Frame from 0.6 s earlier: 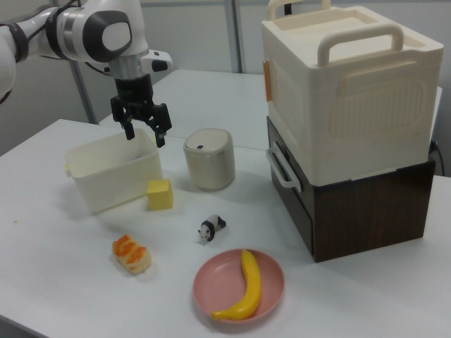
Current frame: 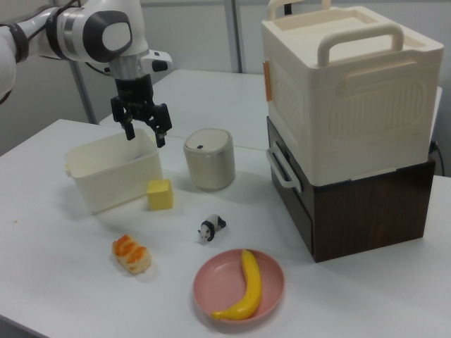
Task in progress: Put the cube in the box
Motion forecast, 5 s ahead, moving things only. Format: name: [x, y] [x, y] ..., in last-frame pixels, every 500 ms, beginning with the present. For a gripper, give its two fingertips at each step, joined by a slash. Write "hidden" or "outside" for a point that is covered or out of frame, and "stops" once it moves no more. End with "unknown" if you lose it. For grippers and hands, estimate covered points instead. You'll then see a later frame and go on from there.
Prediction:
yellow cube: [160, 194] [160, 194] [160, 194] [160, 194] [160, 194] [156, 188] [144, 169] [131, 150] [123, 137] hidden hidden
gripper: [162, 147]/[134, 140] [162, 147]/[134, 141] [170, 159]/[136, 158] [174, 175]/[142, 178] [171, 189]/[140, 193] [171, 194]/[146, 197] [175, 177]/[152, 179] [158, 141]/[134, 142] [126, 136]/[102, 136] [128, 137]/[96, 135] [148, 152]/[121, 146]

